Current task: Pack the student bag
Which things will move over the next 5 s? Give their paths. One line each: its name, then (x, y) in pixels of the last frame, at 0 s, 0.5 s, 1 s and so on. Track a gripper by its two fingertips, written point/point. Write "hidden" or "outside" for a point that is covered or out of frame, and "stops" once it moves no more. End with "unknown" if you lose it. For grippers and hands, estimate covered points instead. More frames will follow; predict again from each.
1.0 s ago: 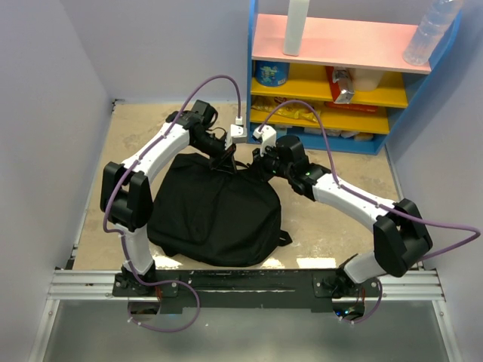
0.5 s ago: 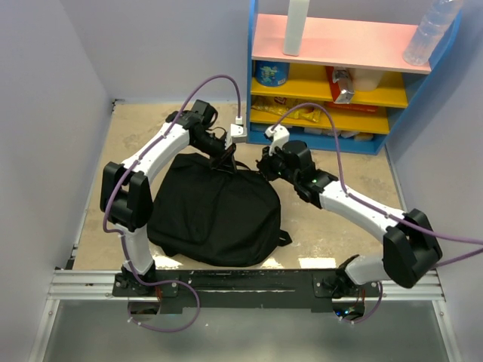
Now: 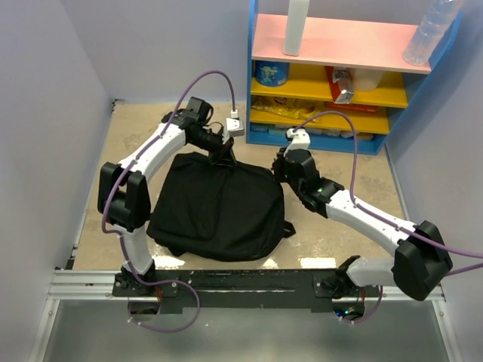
black backpack: (218, 208) (215, 208) (216, 209) (217, 210) (217, 210) (215, 209) (204, 206) (192, 204) (191, 204) (189, 203) (187, 202)
robot's left gripper: (235, 163)/(235, 164) (220, 162)/(220, 162) (210, 144)/(212, 163) (254, 152)/(249, 171) (263, 155)/(258, 172) (260, 162)/(260, 162) (238, 153)/(238, 153) (200, 150)/(200, 150) (172, 148)/(172, 148) (205, 133)/(208, 153) (232, 146)/(228, 165)
robot's right gripper: (276, 163)/(276, 163) (287, 167)/(287, 168) (278, 161)/(279, 161) (270, 156)/(271, 156) (266, 157)/(267, 157) (268, 157)/(269, 157) (263, 161)/(263, 161) (258, 161)/(258, 161) (243, 148)/(243, 148) (236, 152)/(236, 152) (235, 151)/(235, 151)

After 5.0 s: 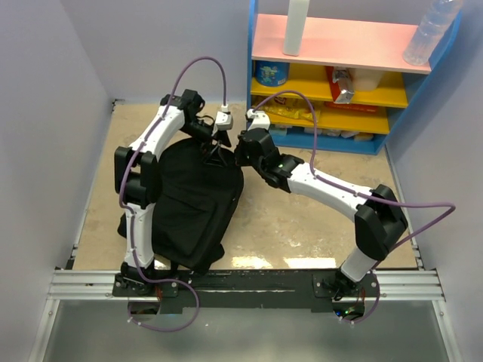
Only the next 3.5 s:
black backpack: (186, 202) (189, 200) (195, 197) (205, 194) (221, 192) (219, 191) (222, 181) (222, 170)
robot's left gripper: (231, 147)/(228, 165) (233, 155)/(233, 155) (236, 151)/(236, 151) (249, 149)/(249, 149) (291, 152)/(290, 174) (239, 110)/(247, 135) (193, 117)/(209, 139) (185, 137)/(203, 155)
robot's right gripper: (236, 151)/(236, 151) (241, 156)/(241, 156) (255, 171)/(255, 171) (244, 194)/(249, 193) (238, 207)/(261, 198) (223, 257)/(223, 257) (174, 222)/(180, 215) (213, 194)/(235, 178)

